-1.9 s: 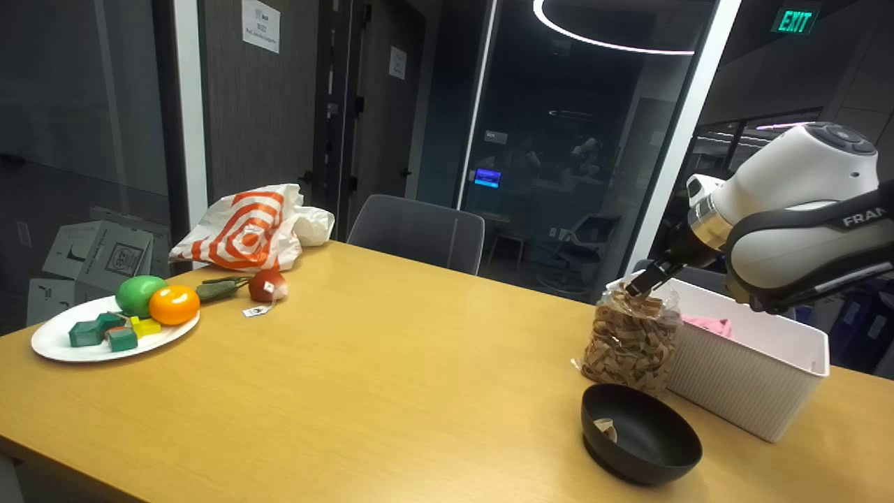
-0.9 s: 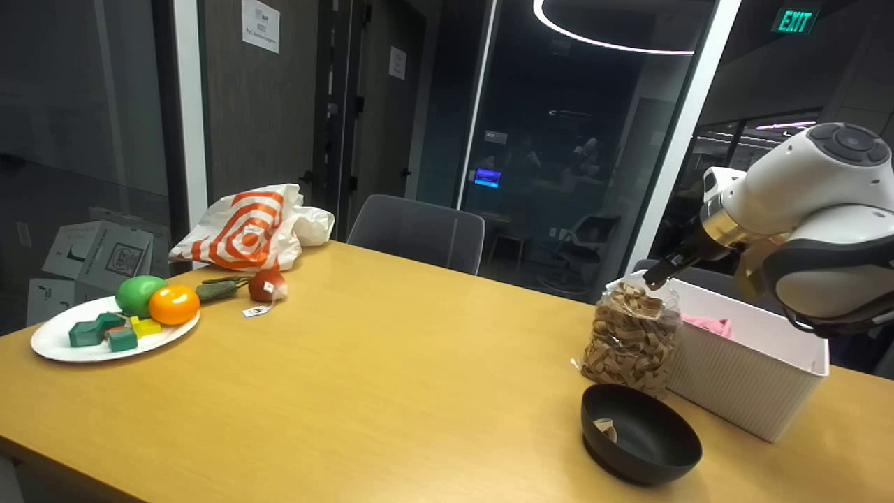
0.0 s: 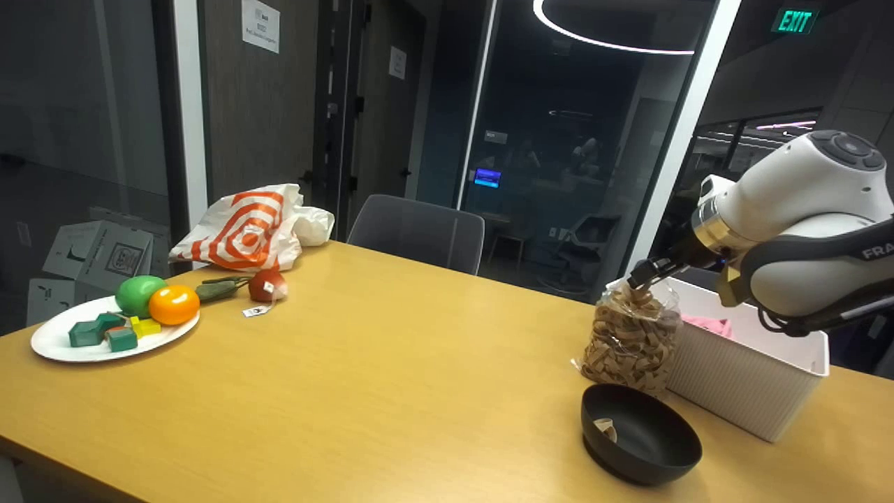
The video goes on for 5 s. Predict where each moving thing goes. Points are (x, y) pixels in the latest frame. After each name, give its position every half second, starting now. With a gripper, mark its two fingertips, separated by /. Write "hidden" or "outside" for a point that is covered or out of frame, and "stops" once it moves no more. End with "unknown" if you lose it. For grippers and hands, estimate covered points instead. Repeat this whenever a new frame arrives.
tan rubber band: (627, 289) (621, 284) (515, 395) stops
gripper: (657, 273)/(631, 285) (662, 270)/(627, 279) (672, 267)/(637, 277) (630, 298)/(596, 304) (691, 318)/(660, 328) (706, 352)/(678, 366) (707, 359)/(681, 375) (699, 367)/(673, 384) (675, 390)/(650, 408) (655, 404)/(630, 422) (644, 423)/(620, 442)

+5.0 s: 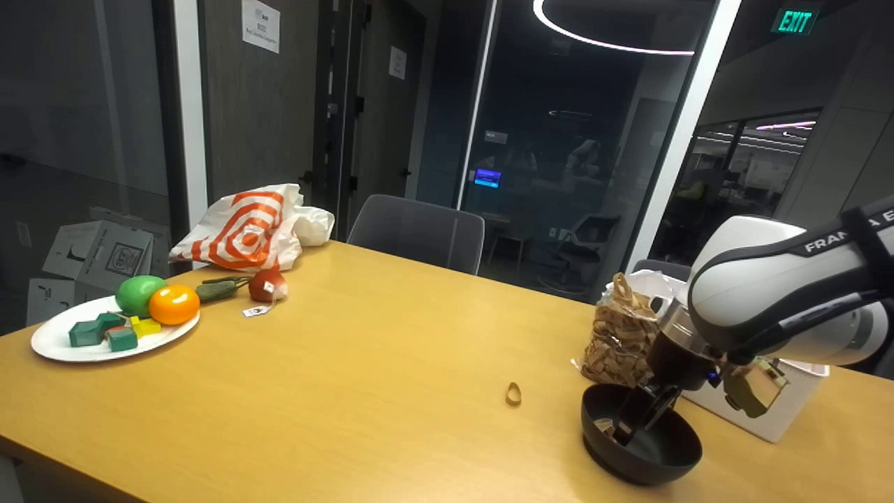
black bowl: (640, 435) (640, 437) (640, 438) (634, 437) (629, 435) (627, 435) (627, 435) (627, 435) (627, 435) (626, 432) (620, 422)
tan rubber band: (603, 425) (602, 426) (602, 427) (598, 426) (594, 424) (592, 423) (592, 423) (592, 423) (592, 423) (591, 419) (586, 412)
gripper: (644, 423)/(620, 442) (638, 438)/(615, 458) (633, 442)/(609, 462) (628, 445)/(611, 458) (621, 444)/(618, 446) (621, 444)/(618, 446) (625, 425)/(622, 427) (631, 425)/(627, 428) (617, 408)/(600, 419) (599, 416)/(582, 436) (592, 413)/(581, 436)

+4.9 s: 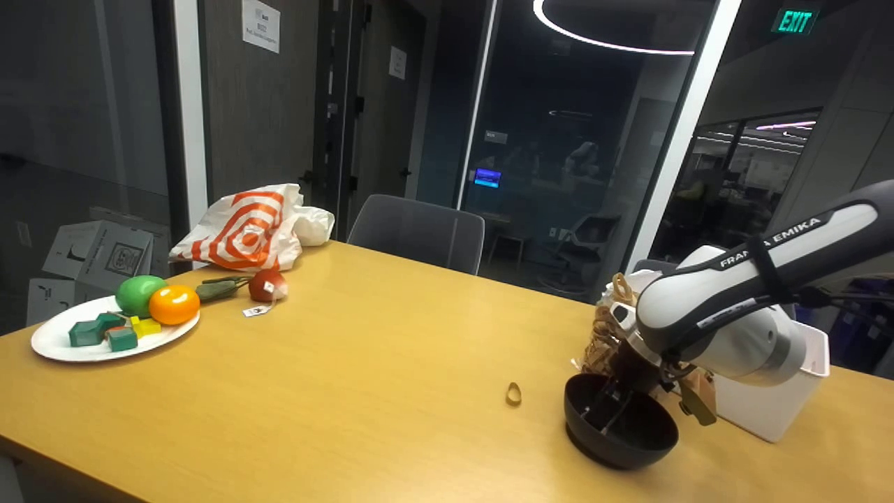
tan rubber band: (587, 412) (586, 412) (587, 407) (592, 399) (613, 367) (623, 322) (627, 288) (636, 286) (644, 295) stops
gripper: (593, 413)/(580, 437) (588, 415)/(583, 426) (587, 418)/(587, 419) (601, 406)/(600, 409) (625, 376)/(624, 378) (636, 326)/(635, 327) (628, 277)/(627, 279) (654, 284)/(651, 287) (664, 274)/(648, 291) (672, 274)/(646, 292) (696, 271)/(673, 282)

